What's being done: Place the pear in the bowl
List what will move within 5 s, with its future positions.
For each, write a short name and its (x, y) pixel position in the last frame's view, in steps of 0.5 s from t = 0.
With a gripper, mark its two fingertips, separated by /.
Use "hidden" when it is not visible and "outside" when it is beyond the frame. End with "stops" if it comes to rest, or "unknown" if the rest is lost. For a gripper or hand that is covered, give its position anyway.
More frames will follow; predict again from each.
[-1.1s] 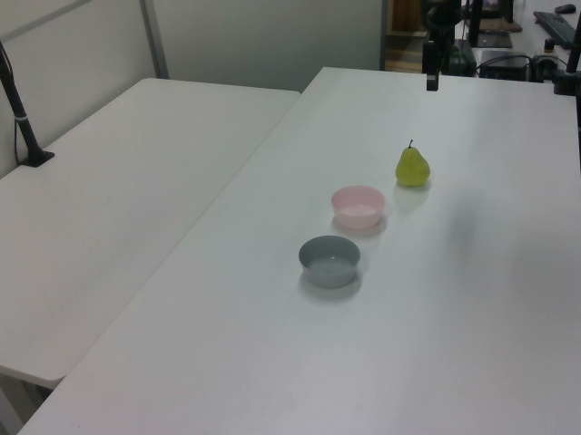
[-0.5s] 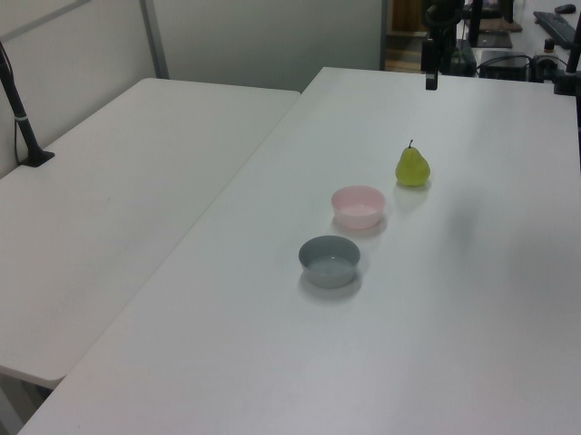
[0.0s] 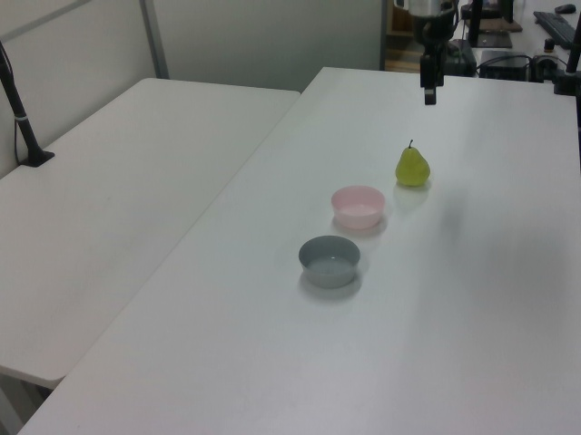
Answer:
green pear: (412, 168) (412, 168) (412, 168) (412, 168) (410, 166) (406, 133) (403, 118) (384, 145) (370, 174) (366, 193) (366, 197)
black robot gripper: (430, 103)/(433, 84) (424, 131)/(427, 111) (416, 159)/(419, 138) (410, 179)/(413, 159) (409, 177)/(412, 162) (405, 145)/(408, 131) (402, 128)/(406, 115) (382, 157)/(386, 142) (368, 187)/(372, 171) (360, 203)/(367, 183) (360, 181)/(368, 158)

